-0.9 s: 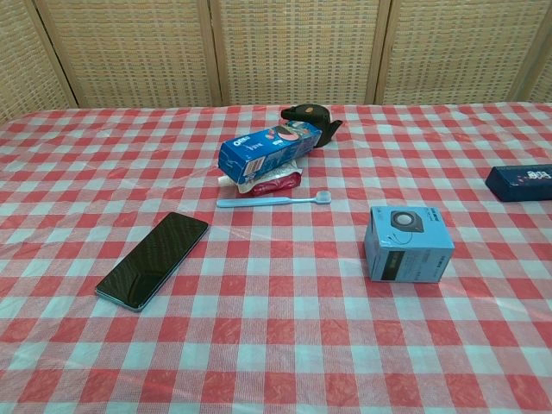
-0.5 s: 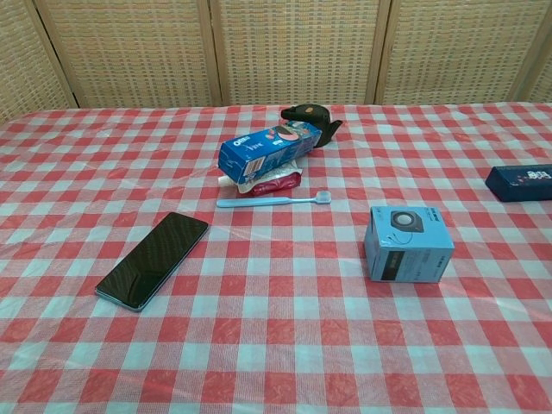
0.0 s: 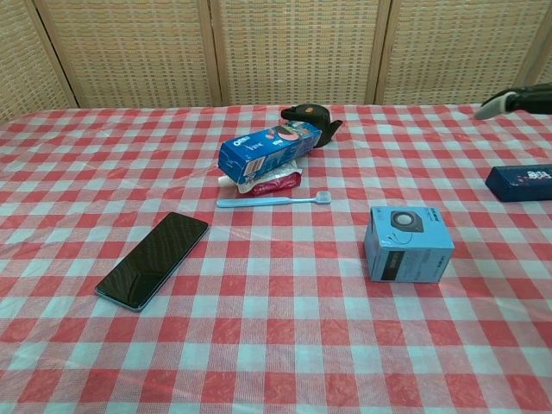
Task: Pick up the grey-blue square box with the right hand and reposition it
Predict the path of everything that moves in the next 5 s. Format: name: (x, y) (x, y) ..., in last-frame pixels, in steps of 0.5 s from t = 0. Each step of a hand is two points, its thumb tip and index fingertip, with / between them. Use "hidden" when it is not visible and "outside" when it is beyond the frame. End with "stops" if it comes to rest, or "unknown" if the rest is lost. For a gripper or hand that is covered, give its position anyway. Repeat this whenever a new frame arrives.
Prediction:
grey-blue square speaker box: (407, 243) (407, 243) (407, 243) (401, 236) (376, 211) (334, 185) (354, 208) (386, 218) (403, 220) stops
right five-fingered robot hand: (550, 195)/(475, 116) (452, 246)/(376, 171) (433, 257)/(363, 196) (415, 256)/(354, 208) (392, 230)/(338, 184) (347, 205)/(315, 143) (368, 229)/(343, 167) (399, 231)/(367, 145) (413, 230)/(356, 139) (408, 242)/(344, 168) (392, 240)/(346, 182)

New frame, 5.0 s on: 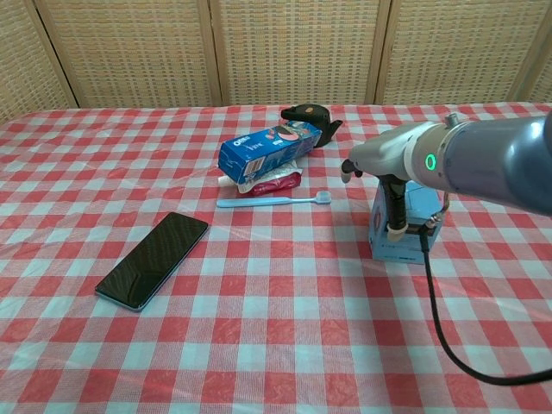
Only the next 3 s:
grey-blue square speaker box: (405, 221) (401, 210) (373, 191) (358, 210) (354, 223) (362, 232) (375, 237)
right five-fingered robot hand: (392, 240)/(346, 182) (389, 232)/(361, 193) (361, 208)/(348, 170) (349, 221)/(343, 183) (351, 233)/(336, 174) (375, 229)/(345, 144) (409, 216)/(367, 115)

